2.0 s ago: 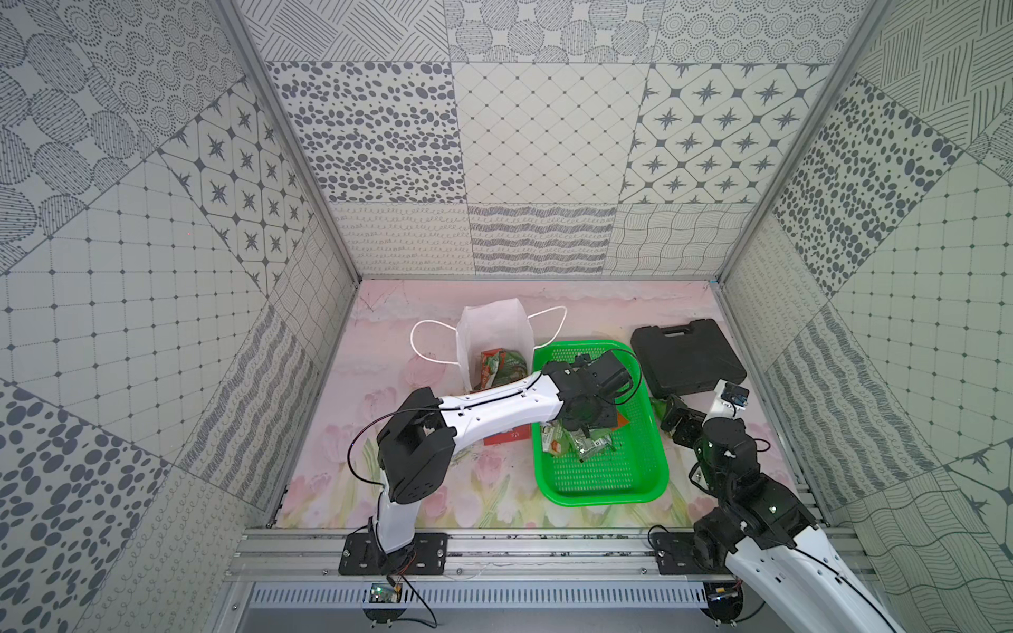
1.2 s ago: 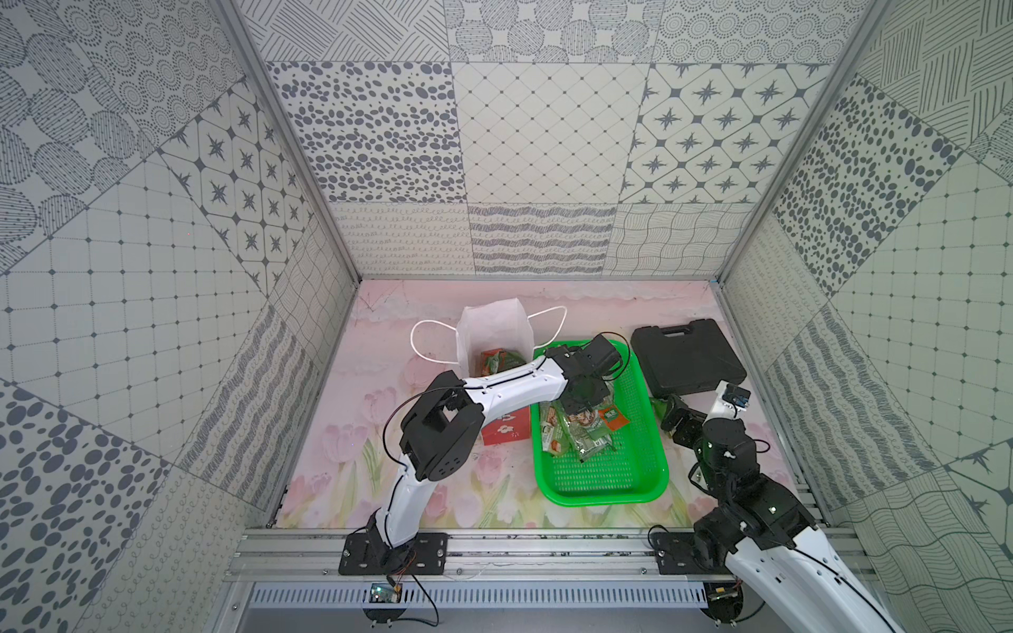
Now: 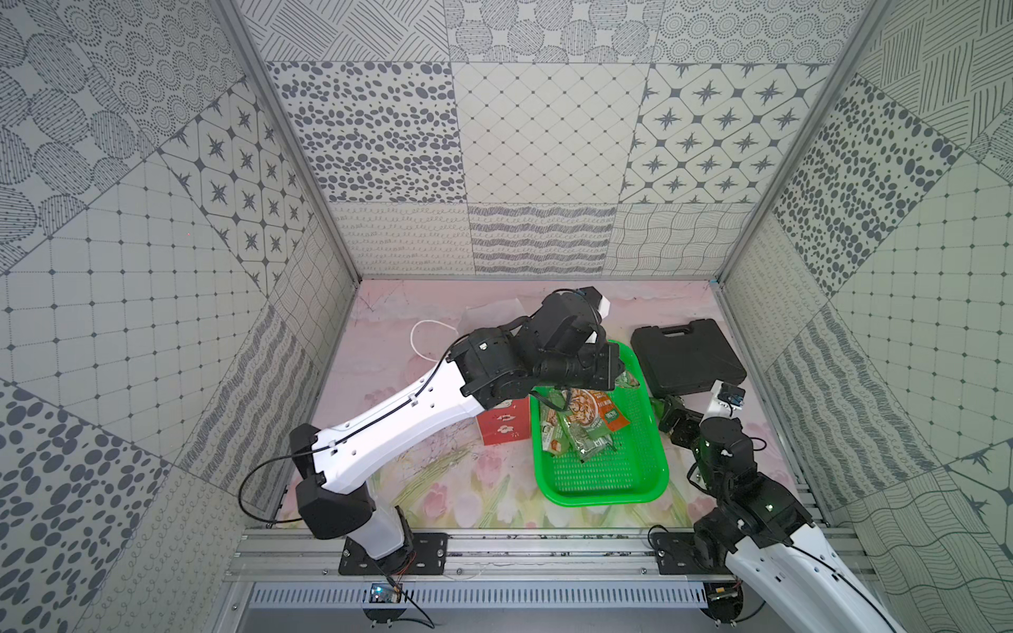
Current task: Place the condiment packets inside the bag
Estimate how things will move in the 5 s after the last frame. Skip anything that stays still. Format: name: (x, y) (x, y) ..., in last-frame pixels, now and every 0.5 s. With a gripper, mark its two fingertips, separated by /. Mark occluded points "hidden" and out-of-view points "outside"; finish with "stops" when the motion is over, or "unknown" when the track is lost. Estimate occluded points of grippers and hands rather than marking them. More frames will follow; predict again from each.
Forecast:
green plastic basket: (598, 423) (598, 423) (598, 423) (586, 421) (570, 421) (574, 420) (593, 418) stops
red and white paper bag: (497, 372) (497, 372) (497, 372) (483, 372) (467, 373) stops
red and green condiment packet: (617, 369) (568, 342) (513, 358) (492, 373) hidden hidden hidden (480, 367) stops
orange and green condiment packet: (594, 410) (594, 410) (594, 410) (582, 407) (568, 407) (572, 406) (589, 405) (592, 405) (592, 405) (589, 401) (592, 389)
green and silver condiment packet: (582, 427) (582, 427) (582, 427) (573, 426) (557, 424) (561, 424) (579, 423) stops
packet with noodle picture: (557, 427) (557, 427) (557, 427) (546, 426) (530, 426) (534, 425) (553, 424) stops
left gripper: (620, 366)/(620, 370) (570, 343)/(571, 348) (513, 345)/(514, 350) (491, 366)/(496, 368) (477, 371)/(501, 375) (488, 366)/(516, 375) (492, 360)/(516, 372) (481, 368)/(502, 383) (456, 380)/(478, 389) (441, 385)/(462, 383) (437, 385)/(458, 381)
right gripper: (655, 413)/(668, 396) (651, 416)/(658, 396) (636, 423)/(638, 400) (613, 435)/(611, 414) (600, 436)/(599, 415) (615, 423)/(615, 400) (633, 416)/(637, 392) (615, 420)/(617, 401) (580, 434)/(585, 414) (566, 415)/(572, 398) (579, 401)/(585, 390)

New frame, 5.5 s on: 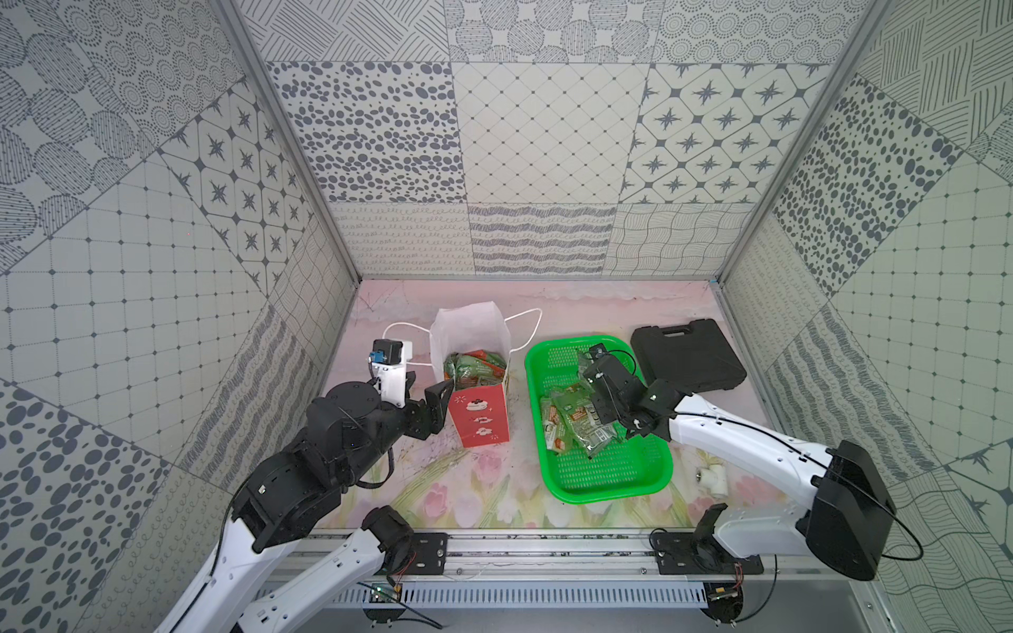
orange and green condiment packet: (595, 377) (592, 343) (584, 316) (538, 304) (475, 315) (476, 369) stops
left gripper: (434, 385)/(454, 380) (434, 385)/(454, 380) (433, 385)/(454, 380) (431, 388)/(451, 383) (389, 381)/(427, 386) (381, 381)/(419, 383) (418, 371)/(452, 378) (477, 361)/(506, 375) (537, 378)/(561, 398) (596, 405)/(601, 432) (584, 416)/(592, 438)
right gripper: (592, 386)/(597, 381) (610, 353)/(614, 349) (614, 318)/(618, 313) (568, 293)/(571, 288) (497, 293)/(500, 288) (475, 312)/(494, 293) (537, 330)/(564, 312) (603, 366)/(630, 355) (632, 390)/(649, 381) (645, 404)/(657, 387) (649, 410)/(660, 390)

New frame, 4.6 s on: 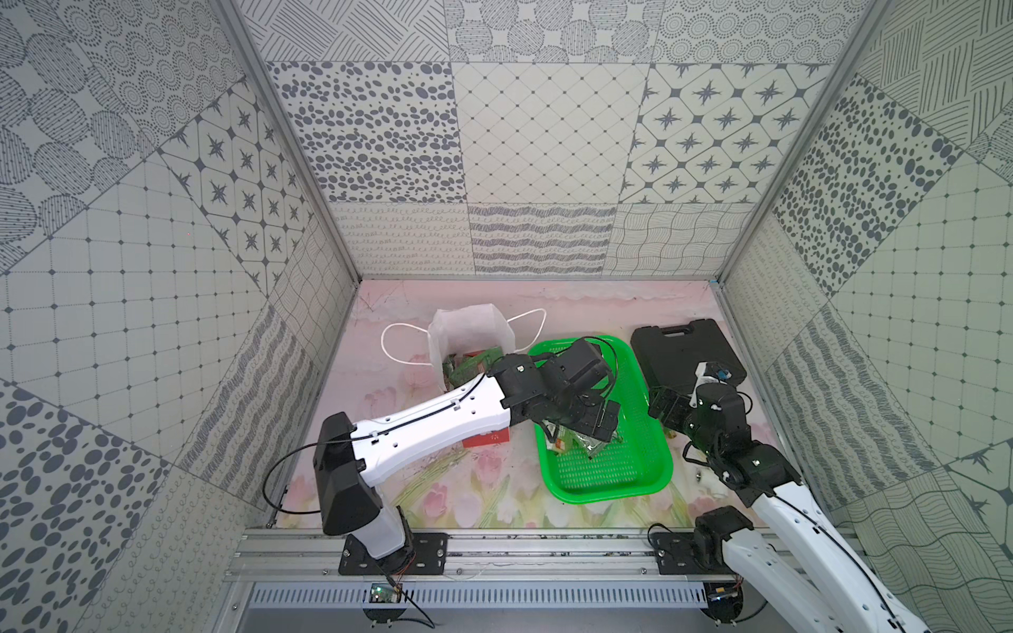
green and silver condiment packet: (584, 419) (584, 419) (592, 421) (603, 413) (617, 407) (619, 389) (608, 366) (538, 342) (477, 332) (462, 367) (461, 373)
left gripper: (608, 410)/(609, 438) (578, 418)/(587, 438) (564, 416)/(578, 427) (576, 413)/(589, 418) (601, 397)/(605, 402) (609, 379)/(612, 384) (601, 357)/(602, 362) (535, 343)/(537, 349) (478, 337)/(480, 342) (457, 358)/(468, 359) (455, 368)/(473, 372)
right gripper: (647, 407)/(658, 388) (649, 411)/(660, 391) (651, 413)/(662, 392) (651, 413)/(662, 392) (652, 413)/(663, 392) (652, 413)/(663, 392) (652, 413)/(663, 392) (649, 413)/(659, 392) (647, 413)/(654, 392) (636, 419)/(636, 397) (610, 431)/(601, 410)

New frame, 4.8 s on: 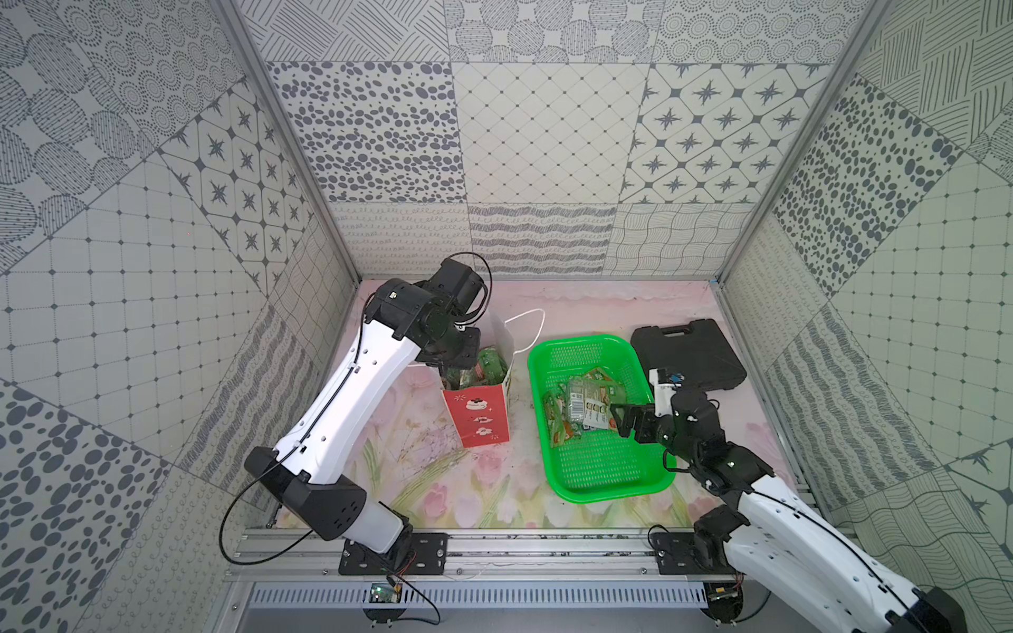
green packet with white label: (595, 404) (595, 404) (595, 404) (592, 404) (588, 404) (596, 407) (594, 400) (576, 360) (555, 316) (506, 294) (476, 336)
green packet with white label: (570, 416) (570, 416) (570, 416) (570, 416) (580, 408) (593, 407) stops
packet with noodle picture: (568, 416) (568, 416) (568, 416) (568, 416) (576, 403) (587, 399) stops
right gripper: (619, 429)/(611, 407) (594, 435)/(581, 416) (578, 438)/(567, 419) (562, 430)/(551, 413) (578, 417)/(576, 399) (601, 412)/(601, 397) (599, 402)/(601, 393) (586, 363)/(588, 355) (571, 322)/(574, 315) (521, 302)/(524, 295) (486, 340)/(490, 333)

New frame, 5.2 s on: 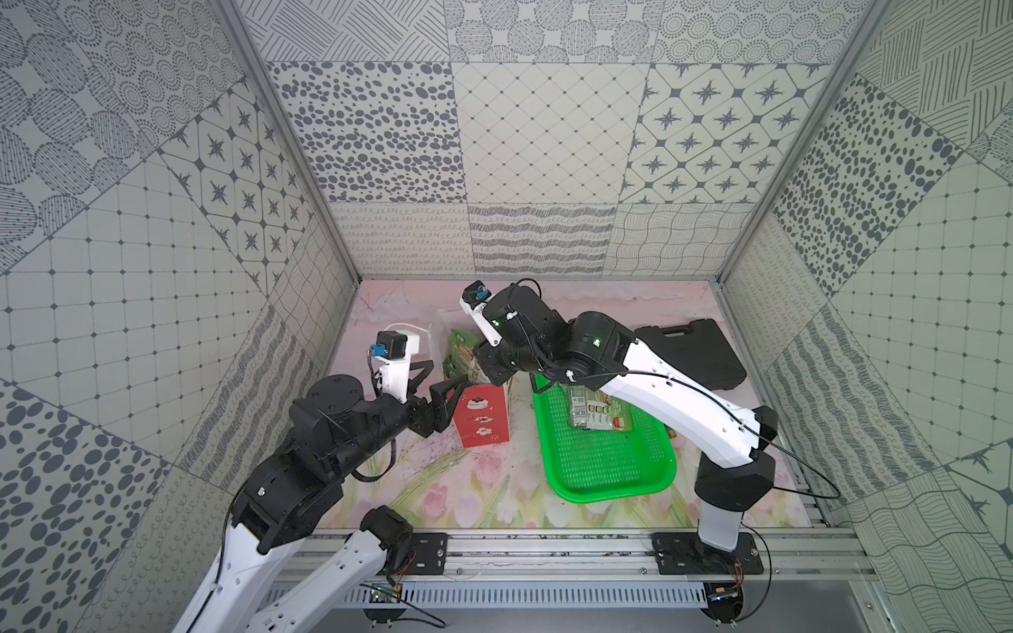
green packet with white label: (598, 407) (598, 407) (598, 407) (598, 407) hidden hidden (599, 408) (603, 406) (607, 403) (612, 399) (625, 385)
left gripper: (432, 362)/(469, 378) (440, 362)/(474, 377) (476, 359)/(506, 376) (552, 383)/(575, 398) (616, 403)/(621, 430) (604, 409)/(606, 436) (576, 411)/(583, 431) (580, 407)/(588, 420) (588, 401)/(595, 410) (600, 394)/(603, 400) (626, 384)/(627, 390)
right gripper: (475, 358)/(478, 351) (523, 362)/(539, 346) (606, 365)/(624, 357) (648, 387)/(660, 372) (664, 398)/(673, 378) stops

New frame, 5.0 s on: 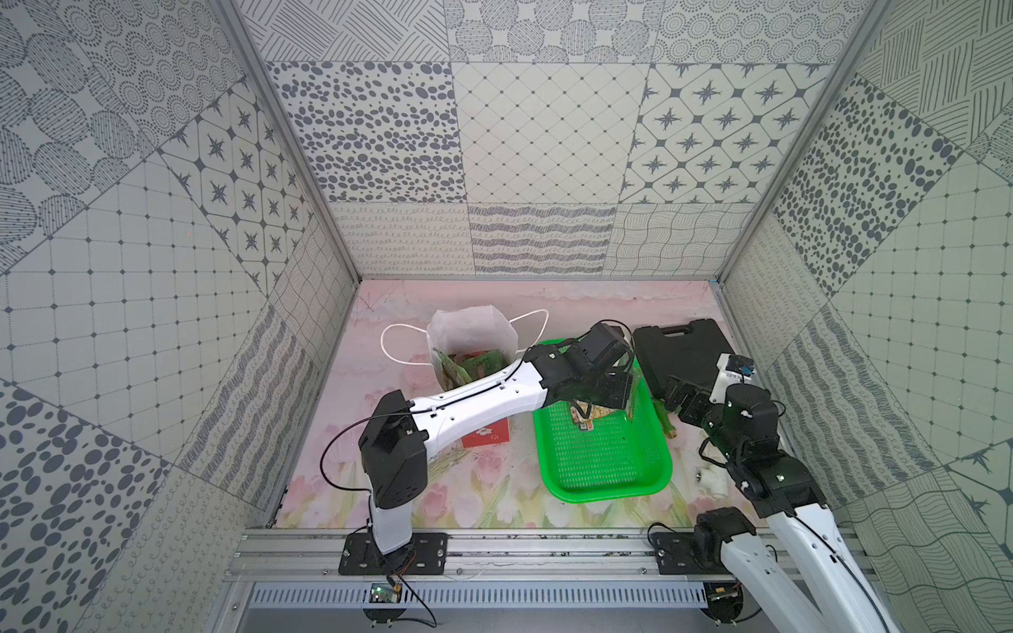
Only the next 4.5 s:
green packet with white label: (624, 386) (588, 361) (540, 332) (505, 327) (501, 352) (500, 361) stops
left gripper: (625, 385)/(627, 391) (584, 369)/(586, 374) (531, 354)/(534, 358) (498, 348)/(501, 352) (496, 360)/(500, 363) (488, 366)/(503, 371) (490, 353)/(511, 364) (465, 360)/(489, 373) (451, 361)/(479, 375) (449, 361)/(478, 375)
right gripper: (663, 399)/(673, 378) (661, 399)/(671, 379) (658, 400)/(669, 380) (656, 400)/(667, 380) (656, 400)/(665, 380) (653, 400)/(662, 380) (634, 411)/(629, 387) (601, 421)/(594, 401) (580, 405)/(575, 386) (574, 399)/(570, 384)

